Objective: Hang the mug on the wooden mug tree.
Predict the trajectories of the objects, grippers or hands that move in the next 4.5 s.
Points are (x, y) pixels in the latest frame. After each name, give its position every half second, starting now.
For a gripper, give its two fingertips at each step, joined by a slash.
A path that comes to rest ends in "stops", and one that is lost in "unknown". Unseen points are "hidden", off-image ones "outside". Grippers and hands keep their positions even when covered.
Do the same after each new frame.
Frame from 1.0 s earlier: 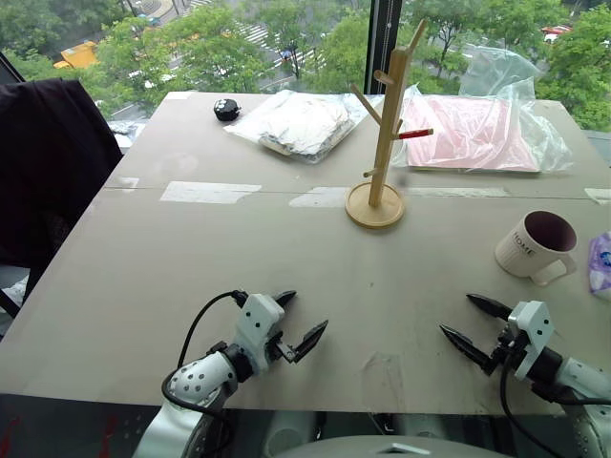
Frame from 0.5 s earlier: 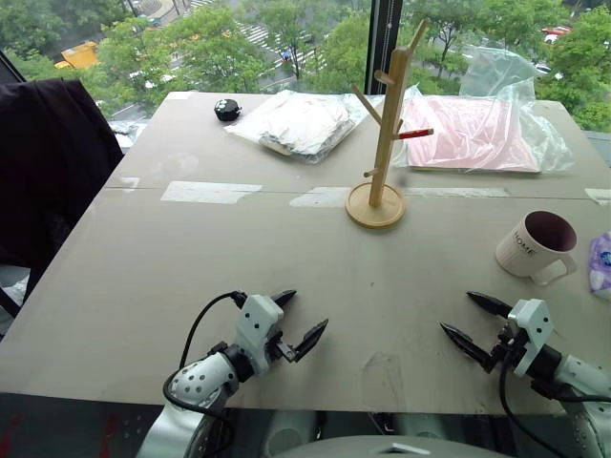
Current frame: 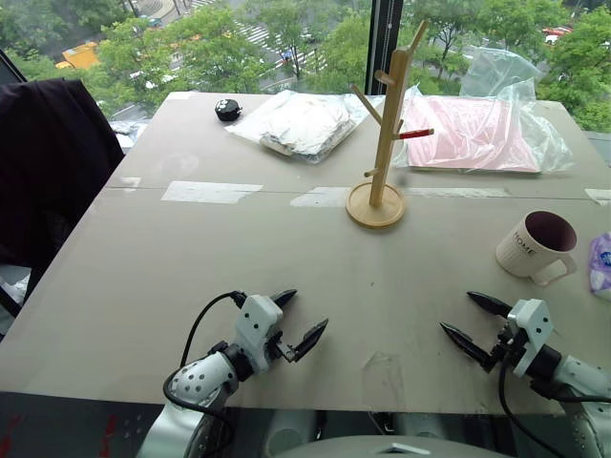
cream mug with dark interior: (536, 247) (543, 250) (534, 243) (534, 243) (519, 249) (495, 231) (463, 178) (432, 158) (408, 161) (404, 166)
left gripper: (298, 290)/(328, 319) (316, 277)/(343, 309) (387, 262)/(399, 314) (389, 268)/(399, 321) (387, 259)/(401, 311) (371, 240)/(394, 287) (332, 209)/(372, 243) (316, 194)/(362, 223) (314, 199)/(360, 226) (301, 230)/(342, 252)
right gripper: (467, 292)/(440, 323) (496, 292)/(461, 311) (584, 294)/(533, 285) (577, 280)/(531, 273) (547, 265)/(537, 265) (519, 224)/(513, 227) (477, 148)/(475, 154) (440, 114)/(438, 127) (430, 114)/(423, 150) (472, 179)/(455, 217)

